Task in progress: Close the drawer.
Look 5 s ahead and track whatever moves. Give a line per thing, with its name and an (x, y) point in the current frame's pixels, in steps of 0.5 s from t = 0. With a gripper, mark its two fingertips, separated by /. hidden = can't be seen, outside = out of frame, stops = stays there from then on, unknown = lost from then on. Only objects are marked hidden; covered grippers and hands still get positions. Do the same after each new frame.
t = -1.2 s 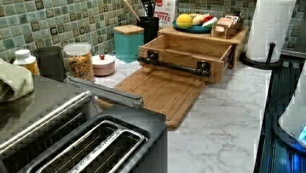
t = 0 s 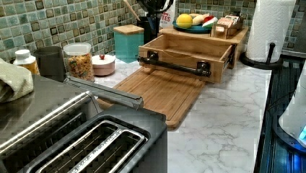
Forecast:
wooden drawer with black handle: (187, 55) (187, 55) (187, 55) (187, 55) (189, 54) (192, 51) (194, 49) (197, 46) (201, 42) stops
black robot gripper: (155, 34)/(153, 33) (153, 46)/(151, 45) (154, 63)/(151, 63) (163, 75)/(160, 75) (167, 72)/(165, 72) (169, 67)/(167, 67) (171, 62)/(169, 61) (176, 57)/(174, 56) (182, 52)/(180, 51) stops

